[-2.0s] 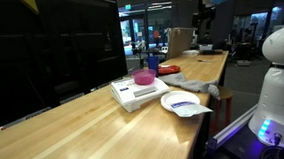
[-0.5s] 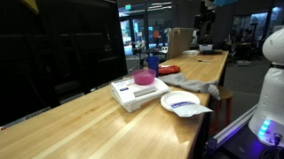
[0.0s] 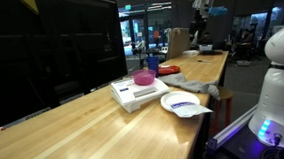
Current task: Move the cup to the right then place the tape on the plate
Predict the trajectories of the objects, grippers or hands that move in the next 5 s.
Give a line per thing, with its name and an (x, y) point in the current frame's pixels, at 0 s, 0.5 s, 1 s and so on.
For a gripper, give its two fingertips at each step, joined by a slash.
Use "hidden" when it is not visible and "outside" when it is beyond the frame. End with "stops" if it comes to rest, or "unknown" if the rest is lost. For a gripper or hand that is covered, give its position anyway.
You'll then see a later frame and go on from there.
gripper: (198, 39)/(191, 41) (188, 45)/(182, 47) (182, 49)/(175, 51) (176, 53)/(167, 55) (172, 55)/(162, 57) (169, 55)/(159, 57) (166, 53)/(156, 54) (165, 57)/(155, 58) (163, 60)/(155, 61) (160, 61)/(158, 61) (157, 61)/(157, 61)

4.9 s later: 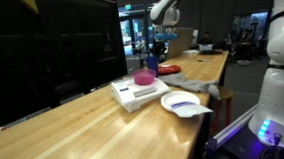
blue plastic cup: (153, 67) (154, 57) (172, 43) (187, 43) (195, 51) (195, 56) (194, 59) (195, 61) (196, 63) stops
gripper: (158, 61)/(157, 61) (159, 50)/(158, 50) (178, 36)/(177, 36) (194, 36)/(193, 36) (202, 45)/(201, 45) (201, 49)/(200, 49) (201, 53)/(200, 53) (201, 55)/(200, 55) (202, 56)/(201, 56) (206, 56)/(199, 56) (207, 52)/(195, 53)

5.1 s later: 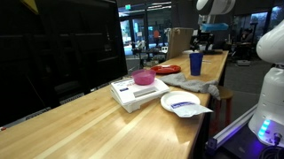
gripper: (206, 51)/(194, 52) (198, 42)/(187, 44) (181, 40)/(173, 42) (176, 43)/(170, 45) (176, 43)/(170, 45) (169, 45)/(166, 47) (162, 49)/(161, 51) (154, 55)/(154, 57) (151, 58)/(153, 61) (148, 60)/(150, 63) (147, 62)/(150, 64)

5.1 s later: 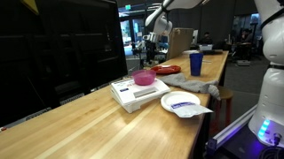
gripper: (147, 62)/(150, 65) (146, 65)/(149, 67) (146, 66)/(149, 68) (147, 67)/(150, 68) (146, 69)/(150, 70) (146, 71)/(150, 72) (148, 73)/(150, 74) (146, 72)/(150, 73) (144, 69)/(148, 70) (145, 68)/(149, 69) (145, 70)/(149, 72)

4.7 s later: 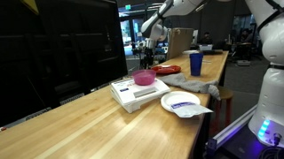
gripper: (145, 69)/(149, 71) (144, 70)/(148, 72) (144, 71)/(146, 73) (147, 72)/(149, 75) (148, 73)/(149, 76) (148, 73)/(149, 75) (148, 72)/(149, 75) (149, 73)/(150, 76) (148, 73)/(149, 76) stops

